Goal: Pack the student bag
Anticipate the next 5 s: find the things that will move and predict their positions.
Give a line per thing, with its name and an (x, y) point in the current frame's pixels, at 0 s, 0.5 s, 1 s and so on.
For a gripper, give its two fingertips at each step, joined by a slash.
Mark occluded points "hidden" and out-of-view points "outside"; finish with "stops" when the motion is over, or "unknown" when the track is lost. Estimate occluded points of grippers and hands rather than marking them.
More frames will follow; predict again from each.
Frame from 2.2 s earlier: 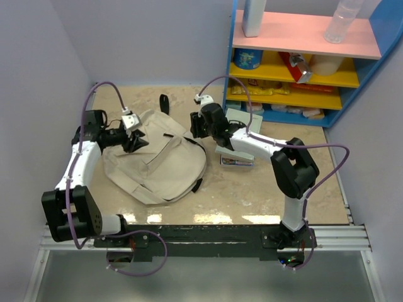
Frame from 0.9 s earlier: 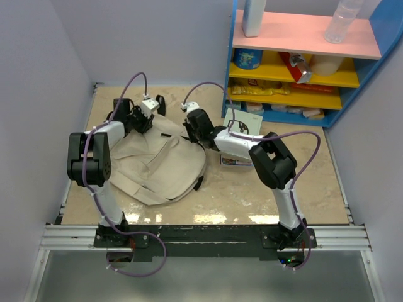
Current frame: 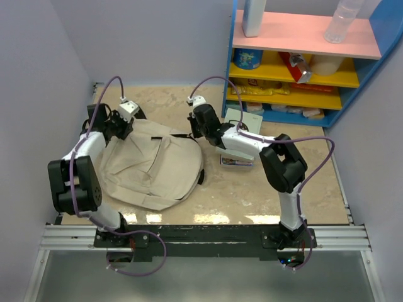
robot's left gripper: (129, 127)/(133, 129) (169, 121)/(173, 128) (174, 126)/(176, 135) (174, 124)/(177, 132) (174, 128)/(176, 136) (175, 128)/(177, 138) (180, 128)/(182, 138) (183, 130)/(183, 132) (182, 128)/(182, 128) (181, 122)/(181, 122) (162, 117)/(162, 118)
robot's right gripper: (194, 128)/(194, 128) (188, 125)/(188, 125) (185, 124)/(187, 123) (186, 138)/(195, 134) (183, 133)/(188, 131) (185, 131)/(185, 131) (184, 129)/(184, 129) (185, 127)/(185, 127) (194, 127)/(194, 127) (205, 125)/(205, 125) (202, 128)/(202, 128)

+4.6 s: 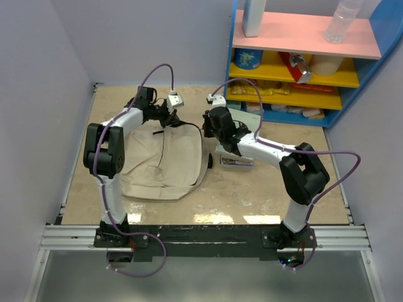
beige backpack: (158, 159) (154, 162) (152, 165) (151, 165) (152, 165) (154, 165) (155, 163) (151, 161) (147, 160) stops
robot's left gripper: (179, 120)/(179, 121) (158, 119)/(158, 120) (143, 120)/(145, 122) (163, 106)/(169, 122) (185, 119)/(185, 134) (185, 126)/(185, 126) (179, 118)/(179, 119) (168, 118)/(168, 119) (155, 120)/(155, 120) (157, 117)/(160, 126) (182, 124)/(182, 133)
robot's right gripper: (205, 125)/(205, 125) (200, 130)/(200, 130) (199, 138)/(199, 138) (199, 137)/(199, 137) (198, 135)/(198, 135) (197, 134)/(197, 134) (206, 142)/(206, 142) (198, 148)/(198, 148) (188, 141)/(188, 141) (191, 142)/(191, 142) (189, 135)/(189, 135)

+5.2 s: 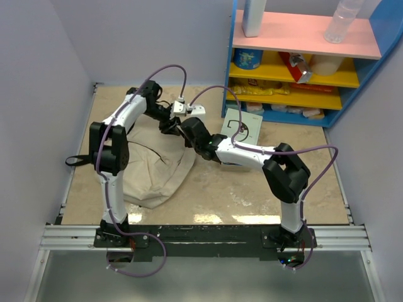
beige backpack: (149, 162) (149, 162) (150, 162) (151, 162) (152, 162) (152, 162) (153, 162) (157, 160) (153, 152) stops
robot's left gripper: (181, 125)/(180, 134) (180, 127)/(179, 131) (182, 128)/(182, 128) (185, 129)/(185, 129) (183, 116)/(185, 134) (120, 134)/(131, 148) (109, 164)/(120, 177) (119, 164)/(126, 173) (126, 119)/(136, 126) (133, 109)/(148, 123) (152, 128)/(163, 136)
robot's right gripper: (189, 136)/(189, 136) (189, 135)/(189, 135) (191, 141)/(191, 141) (191, 145)/(191, 145) (186, 164)/(200, 161) (184, 128)/(196, 125) (185, 131)/(187, 130) (193, 136)/(193, 136) (192, 163)/(192, 163) (171, 153)/(171, 153) (164, 154)/(164, 154)

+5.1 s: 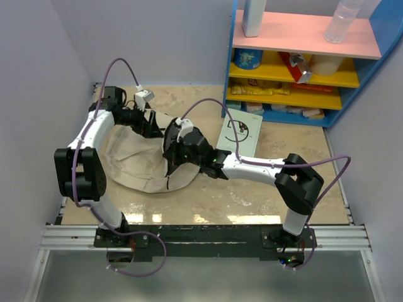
blue illustrated book: hidden hidden hidden hidden hidden (239, 138) (241, 140) (247, 142) (249, 142) stops
robot's left gripper: (152, 128)/(163, 135) (157, 127)/(167, 135) (167, 139)/(168, 139) (166, 138)/(166, 138) (168, 140)/(169, 140) (168, 141)/(168, 142) stops
robot's right gripper: (163, 155)/(163, 155) (161, 154)/(161, 154) (159, 154)/(160, 154) (205, 128)/(219, 128) (253, 121)/(268, 128) (248, 128)/(256, 133) (260, 126)/(261, 127) (261, 131)/(264, 134) (258, 131)/(261, 135) (258, 133)/(258, 133) (266, 137)/(266, 137)

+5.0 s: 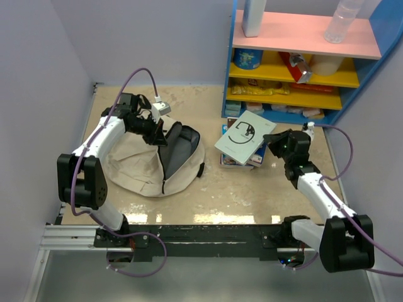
pale green book: (245, 137) (250, 139) (251, 139) (249, 138) (250, 138) (252, 141) (255, 140) (259, 136) (257, 131) (239, 139) (214, 147)
robot's right gripper: (266, 137)/(266, 138) (277, 145)/(278, 146) (270, 139)/(277, 149) (269, 135)/(270, 138) (270, 135)/(271, 136) (269, 139)/(270, 140) (272, 137)/(274, 143) (270, 137)/(274, 147) (271, 131)/(272, 133) (257, 134)/(258, 136) (227, 137)/(228, 139)

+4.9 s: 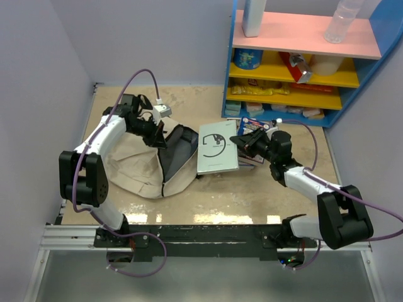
pale green book: (218, 147) (200, 148) (181, 151) (165, 154) (161, 156) (159, 157) stops
robot's left gripper: (167, 146)/(167, 146) (166, 140)/(166, 141) (170, 152)/(170, 153) (173, 147)/(173, 147) (174, 142)/(175, 142) (173, 146)/(173, 146) stops
robot's right gripper: (231, 138)/(232, 140) (209, 141)/(210, 142) (192, 138)/(193, 140) (177, 141)/(178, 143) (161, 138)/(173, 146) (193, 116)/(209, 123) (263, 120)/(276, 133) (257, 136)/(270, 149) (252, 136)/(260, 148) (261, 140)/(263, 143) (252, 131)/(254, 134)

